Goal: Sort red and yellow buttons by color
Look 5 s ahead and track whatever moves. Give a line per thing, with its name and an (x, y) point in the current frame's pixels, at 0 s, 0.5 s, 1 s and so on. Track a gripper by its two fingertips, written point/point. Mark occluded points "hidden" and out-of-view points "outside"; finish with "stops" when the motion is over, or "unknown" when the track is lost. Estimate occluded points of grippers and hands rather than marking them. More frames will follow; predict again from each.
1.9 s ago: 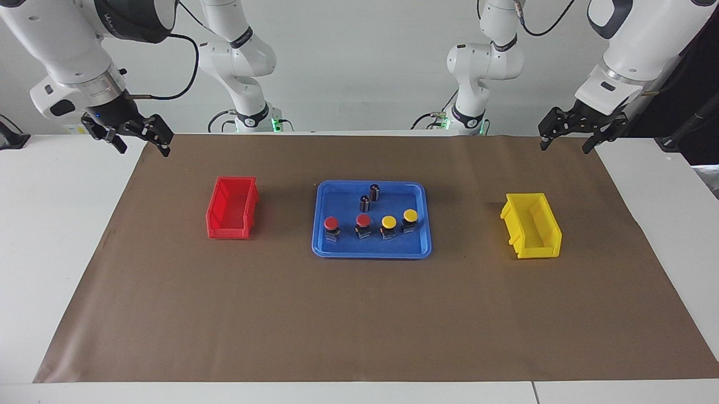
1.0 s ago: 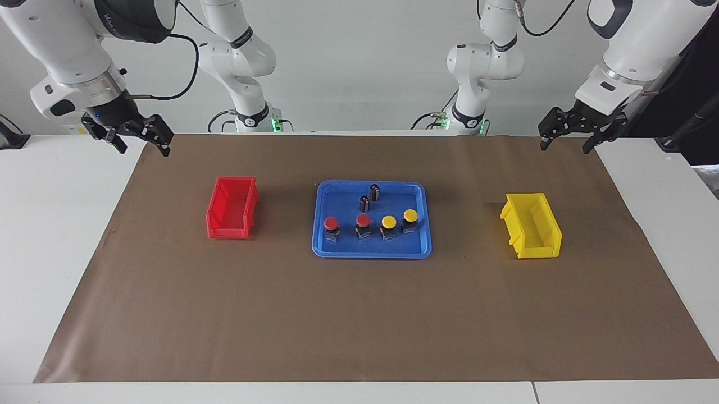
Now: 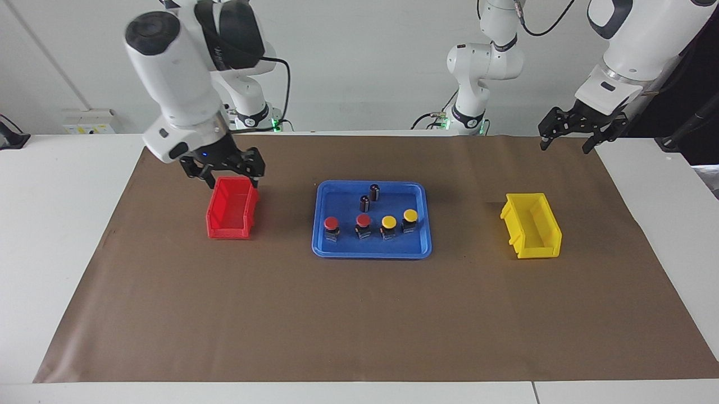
red push button: (331, 228) (331, 228) (331, 228) (331, 228) (331, 228) (331, 228) (324, 224) (284, 207) (232, 198) (223, 196) (234, 198)
robot's left gripper: (546, 147)/(585, 150) (546, 147)/(585, 150) (546, 148)/(585, 150) (546, 148)/(585, 150) (546, 148)/(585, 150) (546, 148)/(585, 150) (547, 154)/(585, 153) (470, 190)/(500, 187) (406, 212)/(432, 210) (398, 216)/(423, 214) (399, 218)/(424, 216)
robot's right gripper: (214, 186)/(254, 185) (301, 219)/(336, 221) (310, 227)/(341, 227) (315, 227)/(342, 228) (317, 229)/(341, 229) (320, 230)/(338, 230) (323, 230)/(336, 230) (259, 205)/(275, 204) (197, 191)/(212, 190) (212, 198)/(226, 197) (223, 195)/(236, 194)

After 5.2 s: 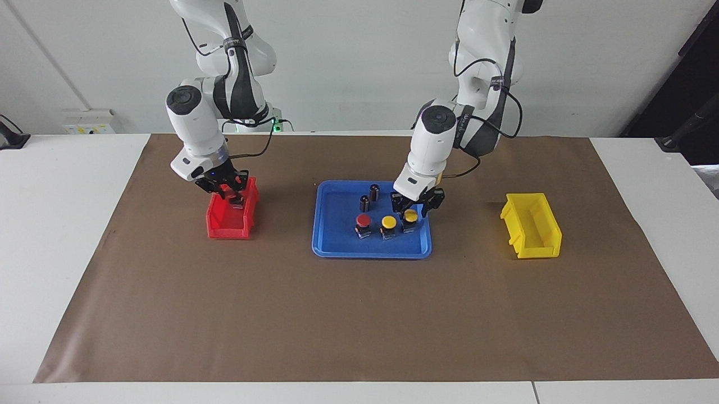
yellow push button: (410, 221) (415, 214) (456, 207) (520, 211) (535, 215) (533, 215) stops
robot's left gripper: (401, 218)/(422, 216) (405, 218)/(417, 216) (450, 198)/(464, 196) (528, 203)/(544, 203) (536, 210)/(551, 210) (531, 213)/(545, 212) (525, 213)/(538, 212) (526, 212)/(541, 211) (524, 212)/(545, 212) (530, 202)/(563, 202) (545, 161)/(584, 162)
robot's right gripper: (225, 198)/(238, 197) (226, 199)/(240, 197) (221, 196)/(238, 195) (220, 192)/(242, 189) (289, 198)/(317, 198) (345, 215)/(372, 217) (350, 230)/(376, 232) (348, 229)/(373, 231) (348, 228)/(372, 230) (349, 226)/(372, 227) (353, 224)/(372, 225)

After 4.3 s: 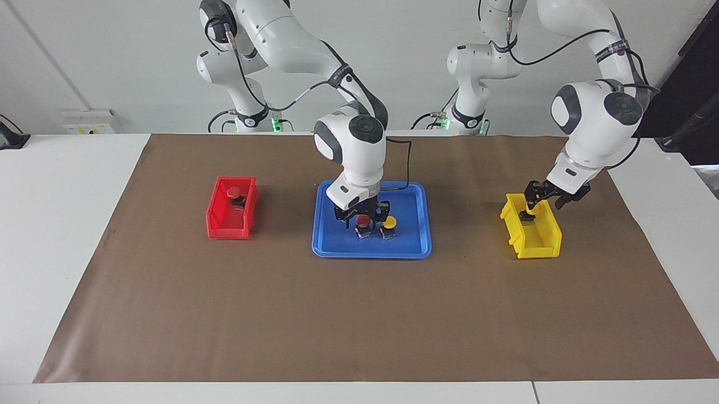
red push button: (363, 226) (360, 224) (357, 223) (319, 213) (243, 200) (229, 208) (230, 212) stops
yellow push button: (389, 227) (389, 227) (389, 227) (389, 227) (389, 227) (389, 227) (389, 227) (389, 227) (407, 226) (430, 224) (482, 226)
robot's left gripper: (532, 208)/(556, 208) (539, 177)/(576, 178) (544, 155)/(584, 157) (544, 155)/(584, 157) (485, 183)/(521, 182) (411, 214)/(443, 210) (381, 224)/(411, 219) (373, 227)/(402, 222) (378, 228)/(397, 224) (383, 227)/(395, 224) (476, 223)/(491, 222)
robot's right gripper: (349, 227)/(372, 228) (352, 224)/(374, 225) (354, 225)/(368, 226) (313, 208)/(328, 209) (226, 196)/(242, 196) (215, 206)/(230, 205) (219, 210)/(233, 210) (222, 214)/(236, 213) (205, 204)/(233, 203) (175, 167)/(214, 168) (131, 131)/(172, 134)

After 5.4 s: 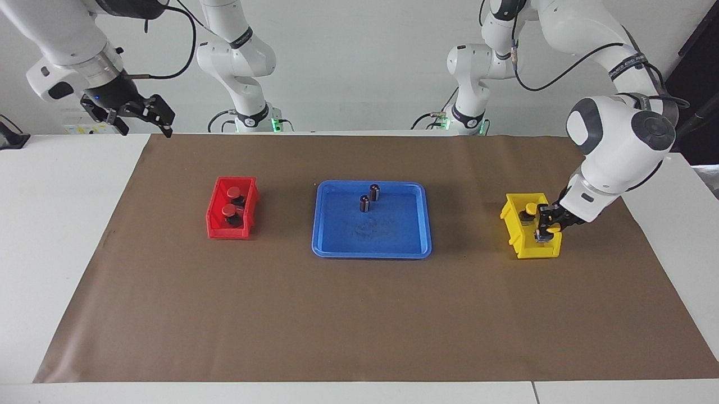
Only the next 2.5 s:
robot's right gripper: (124, 130)/(165, 132) (127, 136)/(167, 138) (125, 143)/(165, 145) (128, 143)/(168, 145) (133, 142)/(174, 143) (137, 143)/(177, 144)

